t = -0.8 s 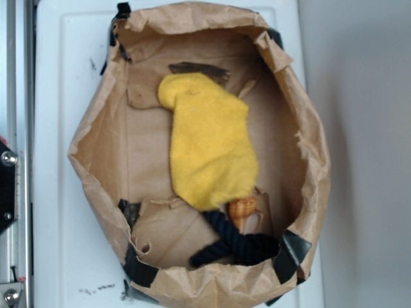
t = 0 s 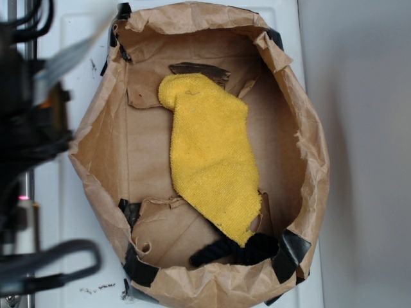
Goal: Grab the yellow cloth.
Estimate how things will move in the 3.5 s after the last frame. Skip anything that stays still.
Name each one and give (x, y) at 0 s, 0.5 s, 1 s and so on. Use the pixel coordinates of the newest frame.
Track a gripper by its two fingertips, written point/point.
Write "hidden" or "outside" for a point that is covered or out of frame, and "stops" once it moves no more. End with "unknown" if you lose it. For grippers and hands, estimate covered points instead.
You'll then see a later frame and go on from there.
black robot gripper: outside outside (165, 214)/(182, 133) (200, 227)/(211, 152) (229, 236)/(235, 171) (244, 238)/(249, 190) (245, 225)/(248, 209) (228, 225)/(231, 209)

